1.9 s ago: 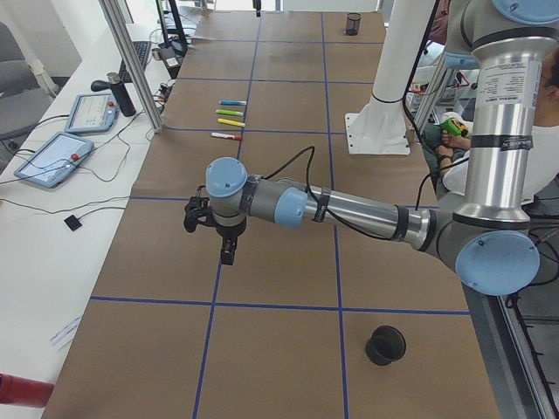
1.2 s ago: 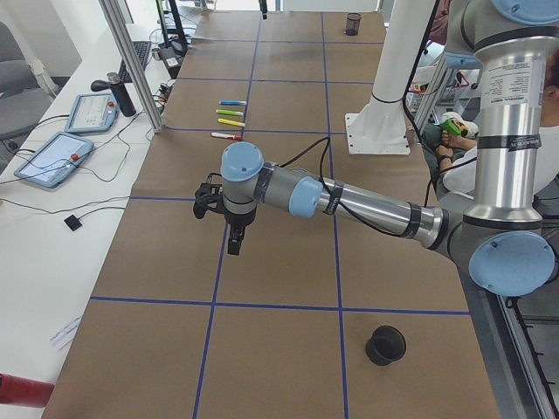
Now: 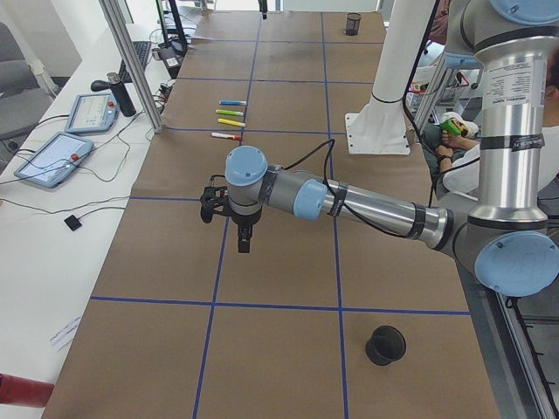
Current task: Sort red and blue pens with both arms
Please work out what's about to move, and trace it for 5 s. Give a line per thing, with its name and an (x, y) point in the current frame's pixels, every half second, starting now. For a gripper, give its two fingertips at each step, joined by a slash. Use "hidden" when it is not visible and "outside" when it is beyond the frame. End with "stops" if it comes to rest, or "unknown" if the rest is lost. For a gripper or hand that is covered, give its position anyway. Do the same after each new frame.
robot's left gripper: (244, 248)/(247, 220) (246, 249)/(248, 220) (243, 230)/(247, 202) (236, 182)/(240, 158) (225, 154)/(231, 135) (220, 145)/(226, 131) (224, 144)/(231, 132) (227, 143)/(233, 133) (230, 143)/(236, 134) (233, 143)/(238, 135) (236, 142)/(239, 137)
robot's right gripper: (265, 24)/(262, 18) (265, 25)/(261, 19) (264, 25)/(261, 20) (264, 29)/(260, 24) (263, 32)/(260, 27) (264, 35)/(260, 30) (264, 36)/(261, 31) (265, 39)/(262, 34) stops

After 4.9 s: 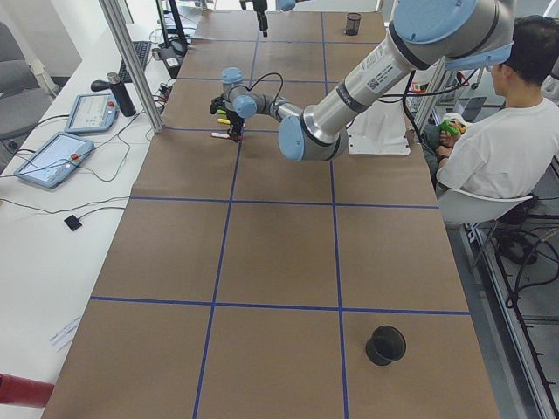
white pen with red cap: (226, 136) (221, 128) (214, 132) (214, 165) (215, 205) (226, 235) (239, 251) (257, 262) (269, 268) (279, 272) (294, 279)
robot's left gripper: (236, 142)/(239, 137) (232, 135)/(234, 132) (226, 137)/(227, 134) (228, 166)/(229, 162) (232, 211)/(233, 207) (242, 243)/(243, 238) (258, 255)/(258, 250) (276, 266)/(276, 261) (292, 272)/(292, 266) (294, 272)/(294, 266) (309, 280)/(309, 274)
robot's right gripper: (266, 41)/(262, 36) (264, 42)/(261, 37) (259, 52)/(257, 47) (257, 65)/(256, 59) (252, 83)/(253, 75) (244, 97)/(246, 88) (240, 104)/(242, 96) (240, 107)/(242, 99) (242, 109)/(243, 101) stops

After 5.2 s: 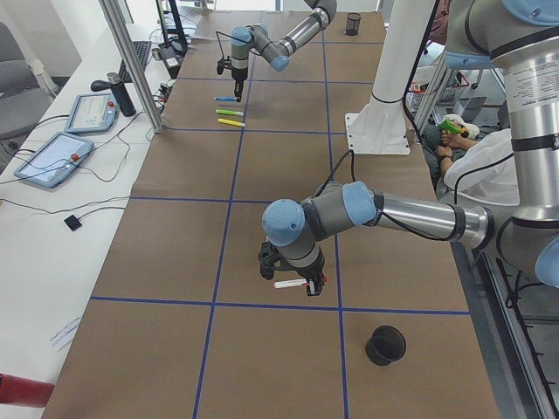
white pen with red cap: (300, 282) (333, 306) (365, 329) (386, 331) (406, 332) (411, 337) (408, 339) (398, 340) (389, 341) stops
blue pen: (228, 100) (227, 92) (227, 84) (231, 73) (235, 61) (242, 44) (251, 34) (257, 25) (262, 16) (269, 14) (276, 11)
robot's left gripper: (320, 284)/(320, 278) (353, 304)/(352, 298) (387, 327)/(385, 320) (415, 326)/(412, 320) (428, 327)/(424, 321) (432, 332)/(428, 326) (424, 331)/(420, 325) (421, 334)/(414, 323) (390, 346)/(374, 314) (326, 341)/(318, 307) (260, 307)/(258, 274)
robot's right gripper: (238, 104)/(239, 102) (235, 97)/(236, 95) (239, 90)/(239, 88) (242, 81)/(242, 80) (246, 67)/(247, 66) (251, 46)/(252, 46) (261, 38)/(262, 37) (268, 30)/(269, 29) (272, 23)/(273, 23) (278, 21)/(279, 20) (285, 17)/(286, 16)

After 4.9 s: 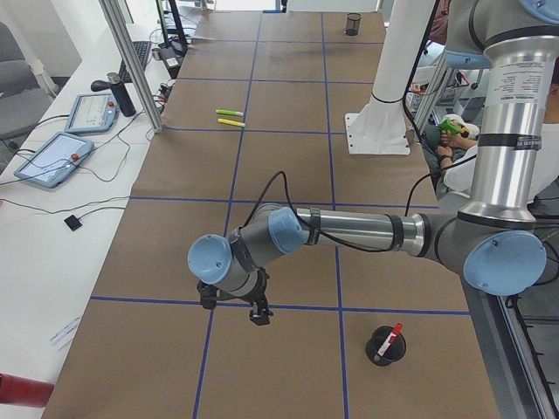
blue pen: (274, 11) (286, 8) (298, 5) (317, 4) (334, 3) (344, 3) (354, 4) (357, 7) (355, 13) (353, 23) (353, 23)
robot's left gripper: (267, 312)/(264, 279) (223, 276)/(225, 245) (205, 239)/(208, 210) (204, 216)/(208, 189) (207, 205)/(211, 178) (207, 200)/(212, 173) (206, 197)/(211, 170) (206, 195)/(211, 168) (207, 193)/(212, 166) (209, 196)/(213, 169) (215, 208)/(218, 181)
robot's right gripper: (284, 18)/(285, 17) (293, 13)/(293, 11) (307, 9)/(307, 8) outside (343, 0)/outside (354, 2)/(354, 1) (361, 0)/outside (363, 3)/(363, 2) (360, 9)/(360, 8) (348, 16)/(348, 12) (323, 22)/(322, 18)

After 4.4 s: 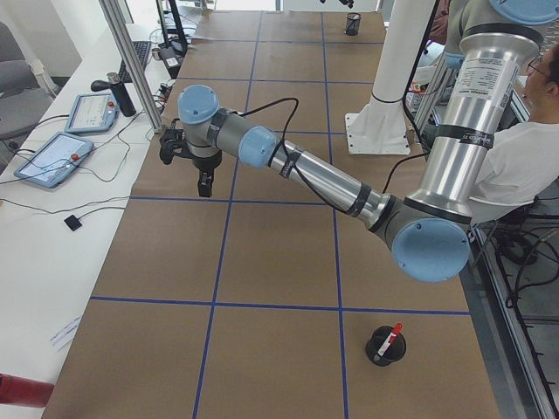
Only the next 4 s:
robot's left gripper: (208, 195)/(213, 168) (213, 204)/(217, 177) (223, 225)/(224, 197) (225, 248)/(229, 221) (235, 261)/(241, 234) (237, 266)/(242, 238) (236, 265)/(242, 238) (234, 262)/(240, 235) (232, 256)/(239, 229)
robot's right gripper: (352, 14)/(353, 11) (330, 22)/(329, 19) (298, 19)/(297, 14) (272, 16)/(272, 11) (261, 20)/(261, 14) (262, 24)/(261, 17) stops

